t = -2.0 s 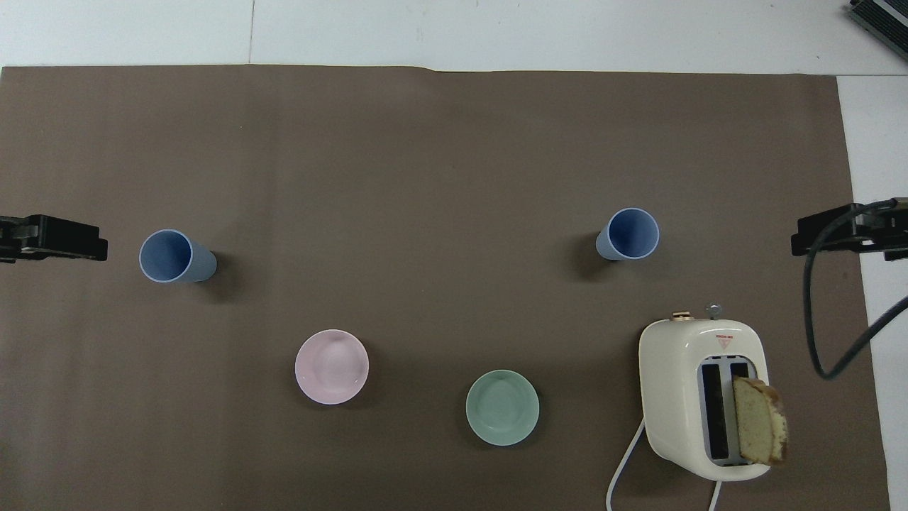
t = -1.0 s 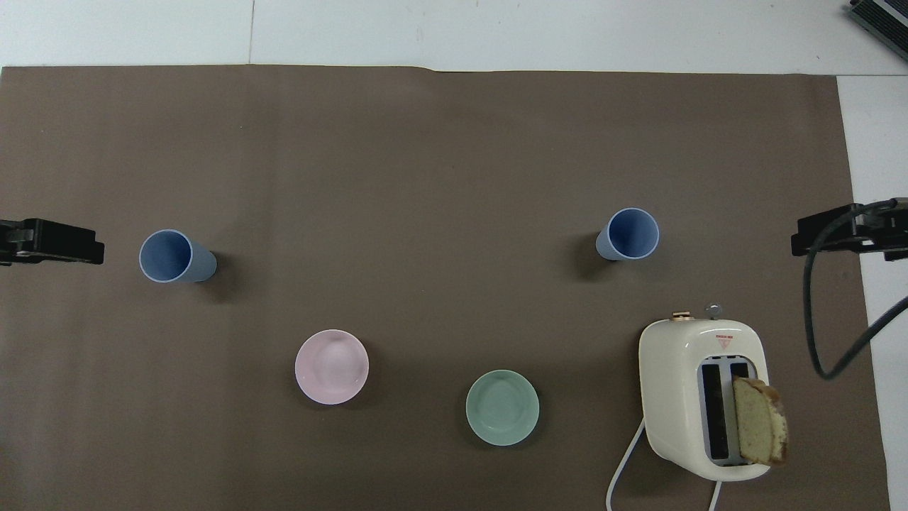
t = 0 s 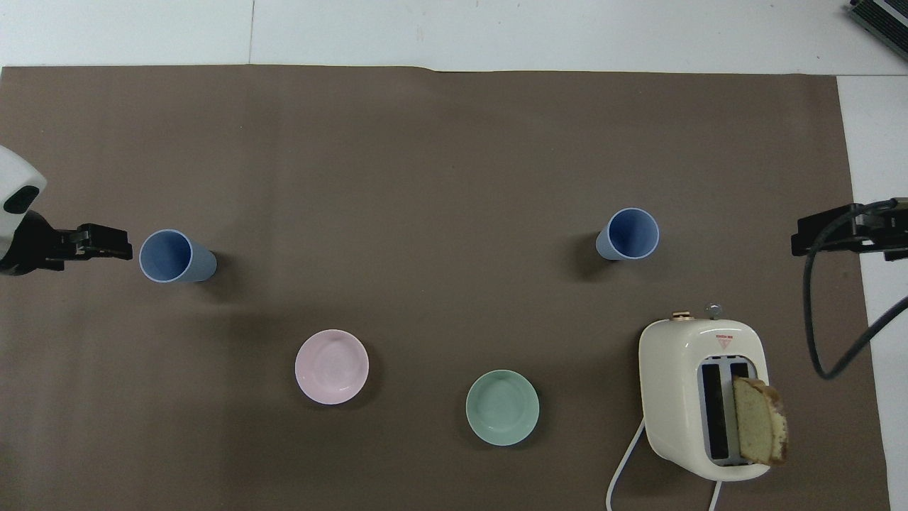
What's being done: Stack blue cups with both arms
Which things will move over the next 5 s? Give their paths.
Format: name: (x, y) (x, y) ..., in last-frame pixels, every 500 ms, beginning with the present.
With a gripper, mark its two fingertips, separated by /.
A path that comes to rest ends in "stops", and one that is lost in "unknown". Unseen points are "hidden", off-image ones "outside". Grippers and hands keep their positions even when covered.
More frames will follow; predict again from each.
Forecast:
blue cup: (176, 257) (176, 257) (175, 256) (162, 243) (184, 202) (323, 212) (414, 243) (425, 257) (416, 255) stops
robot's left gripper: (126, 253)/(61, 264) (165, 263)/(110, 275) (164, 270)/(130, 277) (135, 251)/(132, 252) (155, 210)/(151, 211) (303, 219)/(300, 221) (399, 250)/(396, 252) (405, 265)/(402, 266) (405, 256)/(385, 263) (368, 216)/(316, 238) (257, 218)/(194, 234)
robot's right gripper: (887, 249)/(800, 245) (887, 249)/(800, 245) (887, 249)/(800, 245) (887, 249)/(800, 245) (887, 249)/(800, 245) (887, 250)/(800, 246) (872, 247)/(789, 242) (812, 239)/(740, 236) (735, 228)/(675, 229) (704, 228)/(649, 229) (689, 240)/(638, 241)

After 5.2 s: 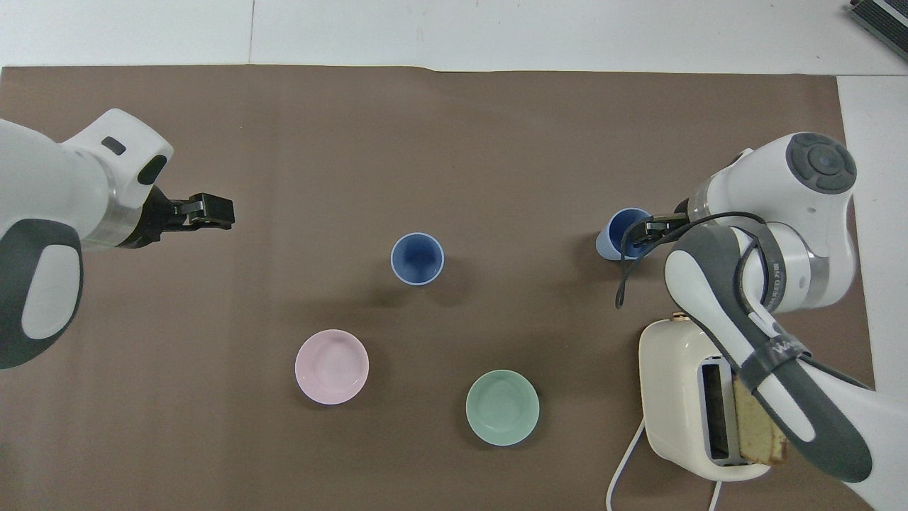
blue cup: (627, 234) (627, 237) (631, 226) (540, 228) (451, 244) (414, 253) stops
robot's left gripper: (223, 222)/(158, 234) (153, 240)/(83, 238) (97, 244)/(13, 242) (73, 250)/outside stops
robot's right gripper: (683, 241)/(636, 242) (651, 243)/(645, 243) (654, 228)/(651, 228) (565, 230)/(562, 230) (477, 253)/(473, 252) (446, 258)/(443, 258) (444, 251)/(441, 251) (447, 259)/(444, 258) (444, 260)/(441, 259) (451, 263)/(437, 261) (466, 258)/(429, 254)

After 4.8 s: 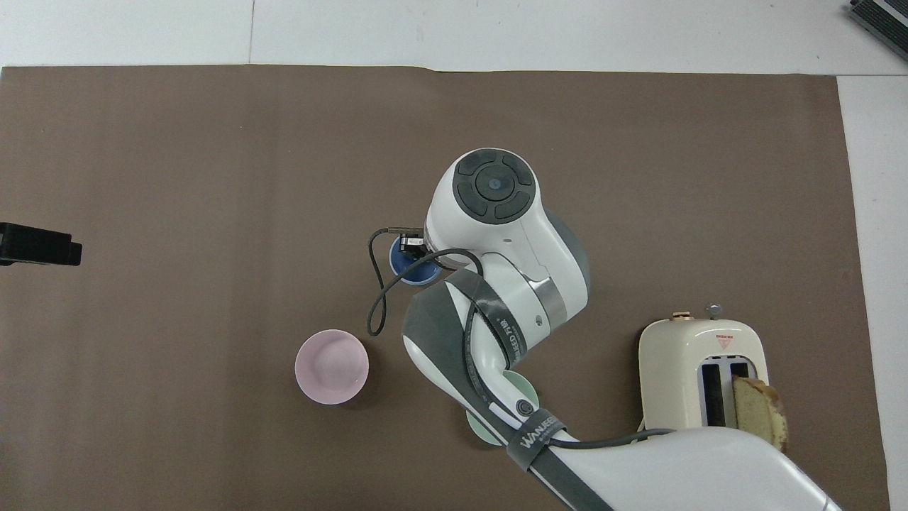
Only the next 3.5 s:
robot's right gripper: (456, 262)/(432, 260) (527, 235)/(467, 228) (644, 197)/(578, 195) (742, 198)/(666, 202) (810, 193)/(729, 196) (858, 212)/(776, 211) (864, 221)/(782, 220) (866, 222)/(784, 220)

